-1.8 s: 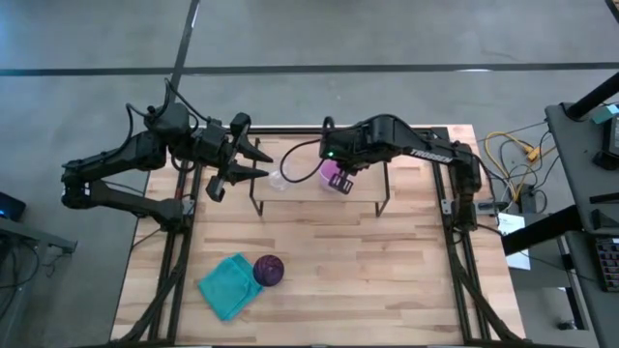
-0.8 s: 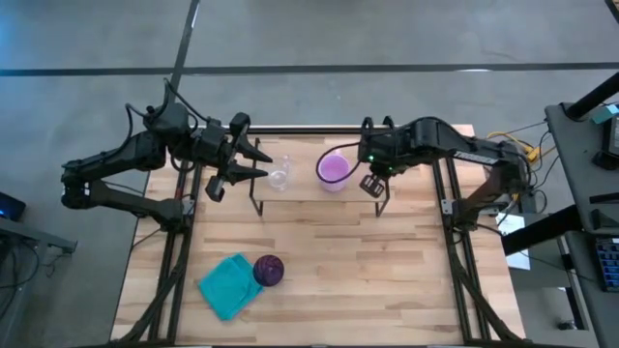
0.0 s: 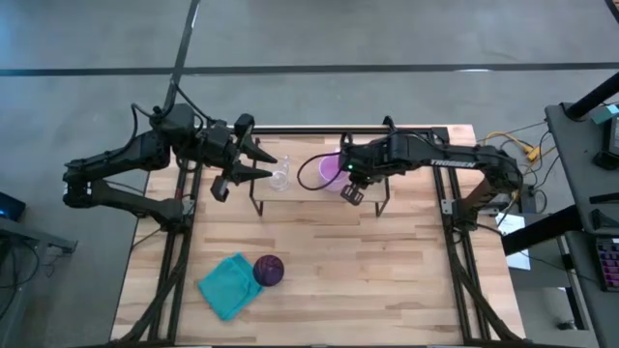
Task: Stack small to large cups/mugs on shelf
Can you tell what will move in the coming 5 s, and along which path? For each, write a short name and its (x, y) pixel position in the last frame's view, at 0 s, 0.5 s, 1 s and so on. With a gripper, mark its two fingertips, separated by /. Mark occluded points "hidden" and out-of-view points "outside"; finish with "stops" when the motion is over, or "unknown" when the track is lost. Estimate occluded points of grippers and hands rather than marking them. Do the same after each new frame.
lilac mug: (334, 173) (325, 170) (316, 167) stops
dark purple tumbler: (269, 271) (269, 271) (269, 271) (269, 271) (269, 271) (269, 271) (269, 271) (269, 271) (269, 273) (271, 276) (302, 246)
robot's left gripper: (276, 162)/(273, 173) (276, 162)/(272, 173) (276, 162)/(272, 172) (267, 184)/(264, 193) (253, 229)/(252, 236) (265, 251)/(266, 258) (266, 250)/(267, 257) (264, 255)/(266, 262) (264, 259)/(266, 265) (269, 261)/(269, 262) (297, 230)/(297, 230)
robot's right gripper: (353, 178)/(353, 178) (341, 176)/(341, 176) (331, 178)/(331, 178) (331, 210)/(331, 210) (326, 208)/(327, 206) (329, 219)/(329, 217) (335, 230)/(336, 224) (329, 233)/(332, 225) (329, 233)/(332, 225) (329, 232)/(332, 225) (342, 235)/(345, 228)

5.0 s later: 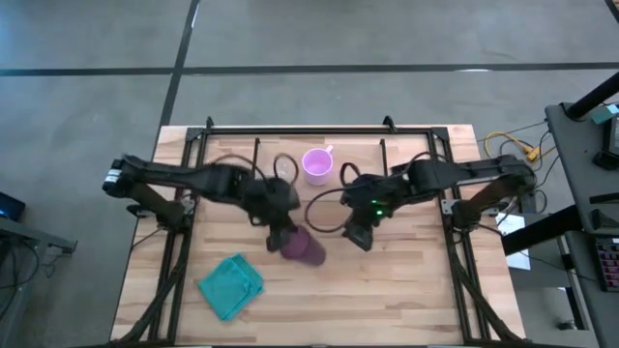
dark purple tumbler: (302, 246) (328, 196) (344, 178) (349, 173) (350, 170) (350, 169) (348, 170) (350, 169) (354, 169) stops
robot's left gripper: (297, 230)/(297, 230) (317, 174)/(317, 174) (341, 163)/(341, 163) (346, 157)/(346, 157) (345, 155)/(345, 155) (344, 156)/(344, 156) (345, 157)/(345, 157) (346, 154)/(346, 156) (351, 151)/(351, 153) (354, 145)/(355, 147) (338, 122)/(338, 124)
robot's right gripper: (342, 235)/(345, 228) (365, 220)/(365, 214) (376, 194)/(379, 187) (370, 186)/(375, 179) (371, 182)/(376, 177) (370, 182)/(376, 177) (370, 182)/(375, 177) (370, 184)/(376, 179) (371, 185)/(377, 180) (373, 184)/(379, 179) (374, 178)/(379, 172)

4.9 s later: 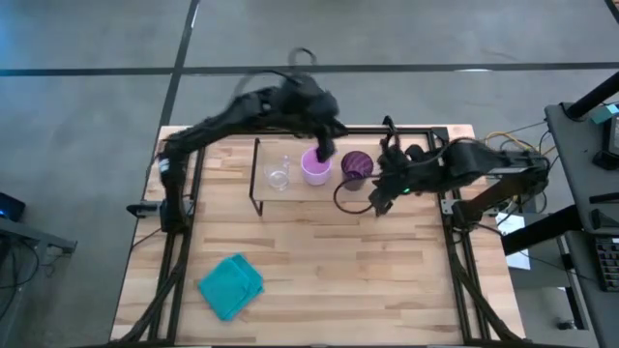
robot's left gripper: (347, 131)/(348, 132) (281, 94)/(281, 97) (240, 110)/(240, 112) (222, 114)/(222, 116) (206, 132)/(206, 133) (209, 167)/(208, 169) (220, 196)/(220, 198) (237, 205)/(236, 206) (242, 200)/(241, 201) stops
robot's right gripper: (373, 182)/(379, 176) (382, 160)/(386, 154) (393, 147)/(398, 140) (424, 144)/(427, 138) (419, 168)/(420, 162) (403, 192)/(401, 185) (392, 208)/(390, 200) (390, 212)/(388, 205) (385, 208)/(384, 202) (382, 212)/(381, 207) (381, 220)/(380, 214)

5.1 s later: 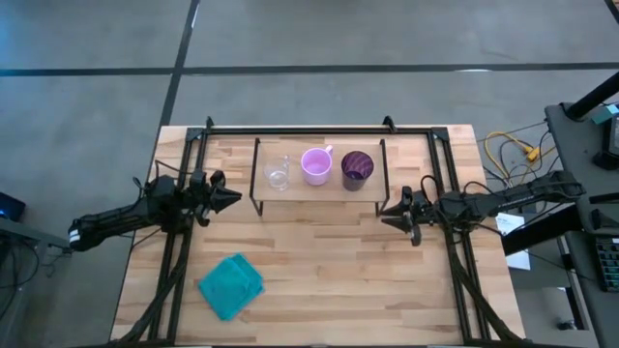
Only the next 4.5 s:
robot's right gripper: (381, 220)/(380, 214) (381, 219)/(380, 213) (389, 211)/(388, 206) (403, 203)/(400, 197) (402, 214)/(399, 208) (397, 221)/(395, 214) stops

